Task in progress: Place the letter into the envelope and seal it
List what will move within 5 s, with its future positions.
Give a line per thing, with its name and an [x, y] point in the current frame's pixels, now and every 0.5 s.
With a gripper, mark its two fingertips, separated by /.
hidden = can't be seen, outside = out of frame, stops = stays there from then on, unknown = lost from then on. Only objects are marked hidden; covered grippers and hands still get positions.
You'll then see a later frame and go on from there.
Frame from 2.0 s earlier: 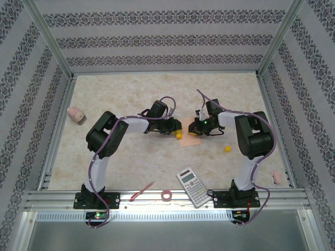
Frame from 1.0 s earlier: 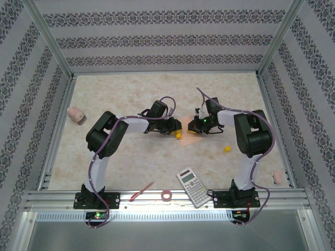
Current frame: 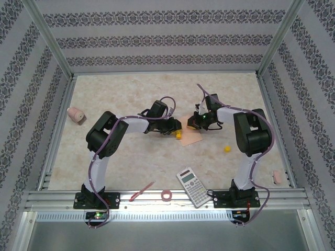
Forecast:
yellow glue stick: [178, 132] [178, 132] [178, 132] [178, 132] [178, 132] [178, 132] [178, 132] [178, 132] [176, 125] [173, 112] [176, 94]
robot's left gripper: [179, 130]/[181, 129] [178, 130]/[181, 129] [178, 130]/[181, 129] [178, 130]/[181, 129] [178, 130]/[181, 129] [178, 130]/[181, 129] [178, 130]/[181, 129] [178, 130]/[181, 129] [179, 124]/[182, 124] [176, 112]/[178, 112] [178, 89]/[179, 90]
robot's right gripper: [187, 125]/[187, 126] [187, 127]/[187, 127] [186, 123]/[186, 123] [186, 126]/[186, 126] [188, 123]/[188, 123] [187, 129]/[187, 129] [187, 135]/[188, 135] [189, 131]/[189, 131] [188, 125]/[189, 125] [183, 112]/[189, 117] [177, 104]/[179, 106]

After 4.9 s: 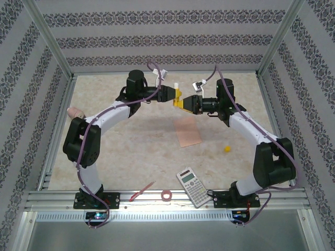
yellow glue stick: [176, 95] [174, 90] [173, 88] [172, 87] [171, 85] [170, 85] [170, 85] [170, 85] [171, 83] stops
robot's left gripper: [180, 93]/[180, 94] [177, 88]/[178, 88] [177, 84]/[177, 84] [177, 85]/[177, 86] [176, 84]/[176, 84] [173, 83]/[174, 83] [171, 84]/[172, 84] [172, 84]/[173, 84] [176, 80]/[176, 81] stops
robot's right gripper: [178, 105]/[180, 107] [173, 102]/[176, 103] [170, 101]/[173, 100] [169, 99]/[170, 99] [168, 98]/[169, 97] [164, 97]/[166, 97] [164, 97]/[167, 97] [170, 95]/[175, 94] [174, 99]/[175, 98] [169, 97]/[169, 96] [169, 95]/[169, 94]

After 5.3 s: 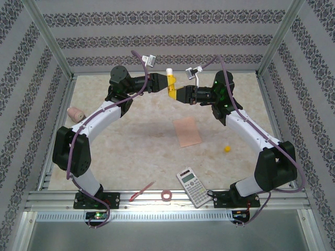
yellow glue stick: [170, 82] [168, 81] [166, 82] [164, 84] [163, 83] [164, 79] stops
robot's left gripper: [175, 80]/[175, 80] [174, 79]/[174, 79] [170, 80]/[171, 80] [167, 82]/[169, 82] [168, 83]/[170, 82] [168, 76]/[168, 77] stops
robot's right gripper: [169, 95]/[169, 94] [168, 93]/[168, 93] [163, 94]/[165, 94] [162, 96]/[164, 96] [158, 97]/[165, 96] [175, 95]/[176, 93] [169, 95]/[171, 93] [162, 91]/[163, 91] [162, 89]/[162, 88] stops

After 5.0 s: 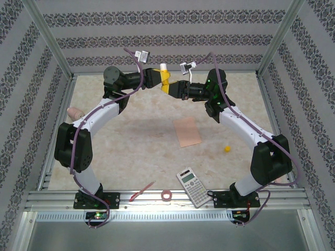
robot's right gripper: [162, 89]/[162, 88] [162, 88]/[162, 88] [155, 89]/[158, 88] [157, 92]/[161, 91] [165, 87]/[171, 86] [169, 90]/[170, 90] [163, 93]/[164, 93] [162, 90]/[163, 89] stops

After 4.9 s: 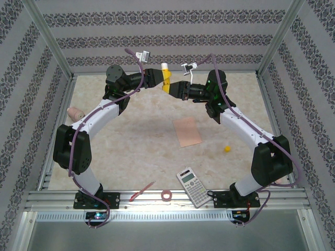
robot's left gripper: [170, 73]/[170, 73] [165, 74]/[166, 74] [164, 78]/[166, 77] [164, 76]/[165, 76] [164, 77]/[166, 76] [173, 76]/[173, 76] [174, 77]/[174, 78] [174, 76]/[174, 77] [174, 76]/[174, 76] [174, 76]/[174, 76] [169, 75]/[169, 75]
robot's right gripper: [163, 88]/[163, 88] [157, 89]/[159, 88] [157, 93]/[160, 92] [157, 91]/[161, 90] [149, 96]/[160, 92] [172, 93]/[174, 92] [171, 90]/[172, 89] [163, 92]/[164, 92] [163, 90]/[164, 90] [163, 90]/[164, 90] [157, 91]/[159, 90]

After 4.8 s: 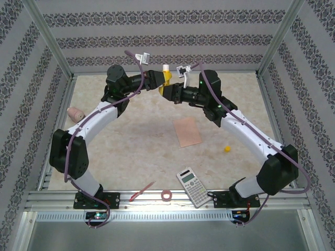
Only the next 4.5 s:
yellow glue stick: [166, 78] [166, 79] [166, 81] [166, 82] [163, 87] [161, 98] [160, 102] [161, 103] stops
robot's left gripper: [171, 75]/[171, 75] [169, 77]/[171, 76] [169, 78]/[170, 78] [170, 78]/[171, 78] [164, 84]/[167, 86] [162, 101]/[164, 102] [163, 100]/[166, 102] [163, 101]/[166, 103] stops
robot's right gripper: [158, 90]/[160, 90] [159, 92]/[162, 91] [159, 94]/[164, 92] [156, 103]/[168, 98] [200, 103]/[215, 110] [222, 140]/[235, 151] [223, 141]/[233, 151] [222, 145]/[230, 152] [224, 146]/[229, 152] [225, 148]/[229, 151]

